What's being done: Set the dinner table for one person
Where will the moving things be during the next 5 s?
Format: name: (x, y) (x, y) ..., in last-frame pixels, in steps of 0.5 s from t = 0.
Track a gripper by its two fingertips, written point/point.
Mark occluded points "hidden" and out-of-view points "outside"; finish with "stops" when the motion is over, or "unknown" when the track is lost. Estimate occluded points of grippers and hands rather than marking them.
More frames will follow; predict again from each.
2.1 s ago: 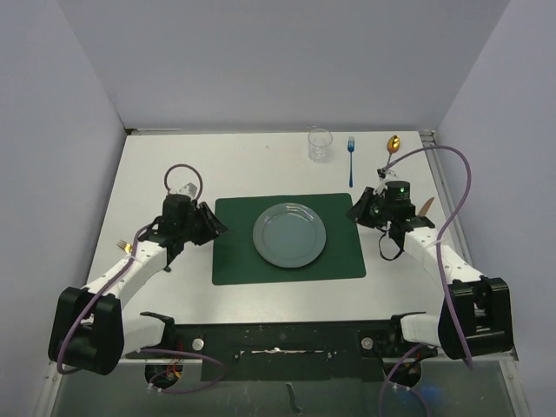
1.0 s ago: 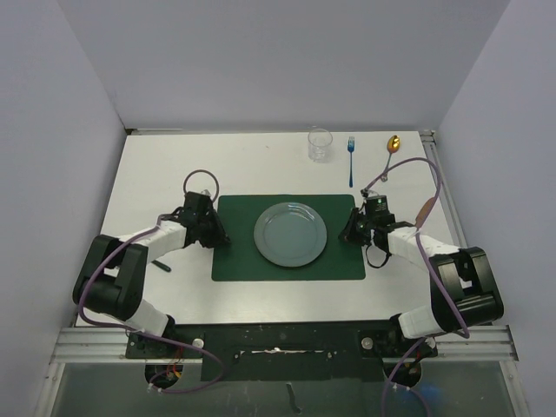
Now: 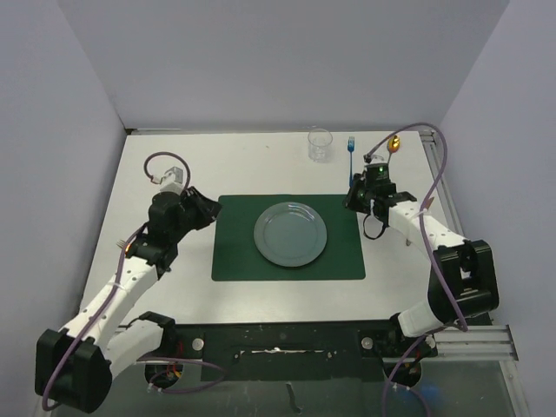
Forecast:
clear drinking glass: (320, 146) (320, 146) (320, 146) (320, 146) (320, 146) (320, 146) (319, 148) (319, 151) (320, 155) (323, 161) (327, 170)
robot's left gripper: (218, 207)/(221, 205) (207, 192)/(215, 189) (198, 195)/(207, 193) (200, 202)/(209, 200) (199, 203)/(208, 200) (198, 202)/(208, 200) (198, 204)/(207, 201) (200, 209)/(209, 206) (202, 211)/(211, 208) stops
robot's right gripper: (344, 203)/(348, 204) (343, 157)/(353, 159) (340, 136)/(350, 138) (338, 135)/(346, 136) (330, 133)/(338, 134) (328, 139)/(334, 140) (330, 140)/(331, 140) (330, 140)/(331, 140) (331, 144)/(333, 144) (336, 143)/(339, 143) (341, 162)/(343, 162)

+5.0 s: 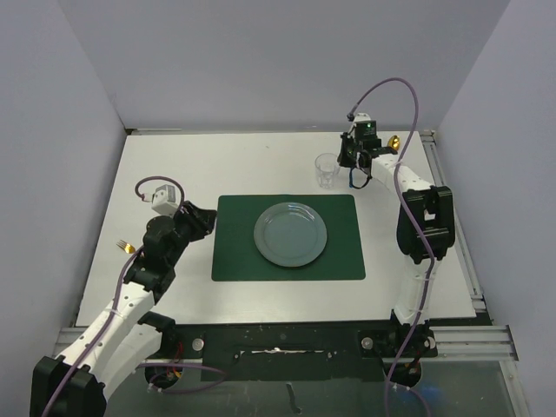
robot's right gripper: (340, 159)/(342, 159) (344, 163)/(346, 163) (345, 165)/(347, 165) (346, 163)/(348, 163) (345, 161)/(348, 161) (345, 159)/(352, 160) (352, 156)/(358, 157) (368, 148)/(372, 149) (358, 167)/(362, 167) (357, 157)/(362, 158) (351, 163)/(357, 164)

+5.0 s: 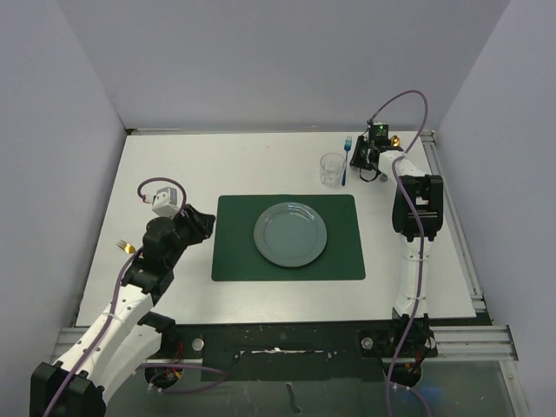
blue fork: (347, 160) (347, 160) (347, 160) (347, 160) (347, 160) (347, 160) (347, 161) (350, 162) (353, 164) (357, 167) (362, 172)
robot's right gripper: (352, 163)/(357, 164) (350, 160)/(355, 162) (346, 152)/(351, 154) (344, 154)/(349, 156) (342, 154)/(347, 156) (343, 155)/(348, 156) (347, 157)/(352, 158) (348, 158)/(353, 158) (350, 158)/(352, 158) (358, 164)/(360, 164) (365, 170)/(367, 170)

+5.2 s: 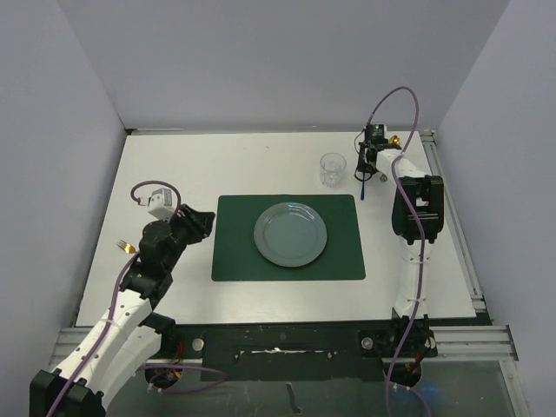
blue fork: (363, 174) (363, 174) (363, 174) (364, 175) (371, 162) (335, 157) (270, 190) (246, 212) (238, 227) (232, 241) (233, 241)
robot's left gripper: (203, 215)/(212, 213) (203, 216)/(212, 213) (203, 216)/(211, 213) (202, 217)/(211, 215) (202, 217)/(210, 214) (202, 217)/(211, 214) (200, 217)/(209, 214) (195, 220)/(203, 218) (187, 225)/(196, 222) (182, 223)/(191, 219) (151, 214)/(161, 209)
robot's right gripper: (365, 170)/(367, 170) (365, 171)/(367, 171) (364, 171)/(368, 171) (365, 170)/(367, 171) (372, 161)/(374, 162) (343, 140)/(345, 140) (263, 185)/(265, 185) (239, 217)/(241, 216) (230, 235)/(233, 235) (234, 233)/(236, 233) (236, 235)/(238, 235)

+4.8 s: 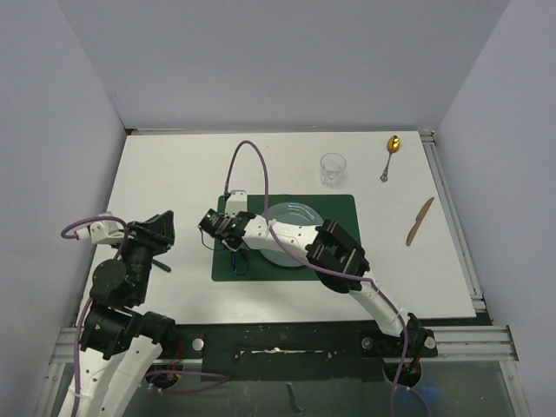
blue fork: (232, 241) (234, 241) (236, 241) (238, 240) (243, 239) stops
robot's left gripper: (161, 214)/(170, 211) (149, 215)/(159, 211) (150, 215)/(159, 210) (152, 215)/(162, 211) (157, 216)/(167, 212) (157, 216)/(167, 212) (158, 216)/(168, 212) (161, 216)/(170, 212) (162, 215)/(172, 211) (181, 209)/(190, 205) (164, 207)/(175, 202)
robot's right gripper: (235, 235)/(237, 235) (237, 234)/(239, 234) (237, 234)/(239, 234) (238, 234)/(241, 234) (244, 233)/(246, 233) (243, 234)/(248, 233) (244, 234)/(250, 234) (244, 230)/(251, 230) (246, 227)/(250, 227) (296, 190)/(300, 190) (343, 208)/(347, 209)

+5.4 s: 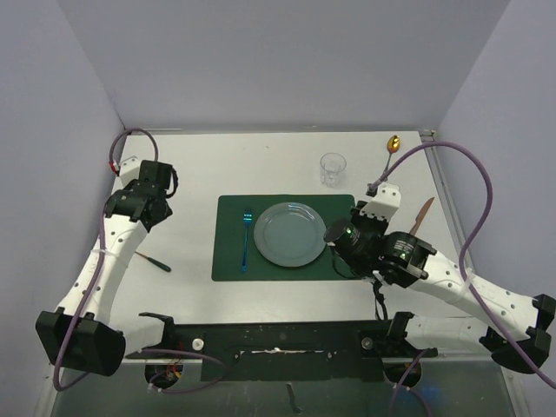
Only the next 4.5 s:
robot's left gripper: (144, 221)/(155, 215) (161, 239)/(171, 232) (164, 252)/(170, 243) (169, 264)/(172, 256) (155, 269)/(157, 260) (161, 267)/(164, 259) (159, 269)/(160, 264) (160, 270)/(162, 265) (161, 269)/(164, 259) (165, 255)/(165, 253)
robot's right gripper: (356, 217)/(361, 218) (361, 229)/(366, 230) (375, 232)/(379, 233) (356, 236)/(360, 236) (363, 236)/(367, 237) (358, 237)/(362, 238) (349, 236)/(353, 237) stops

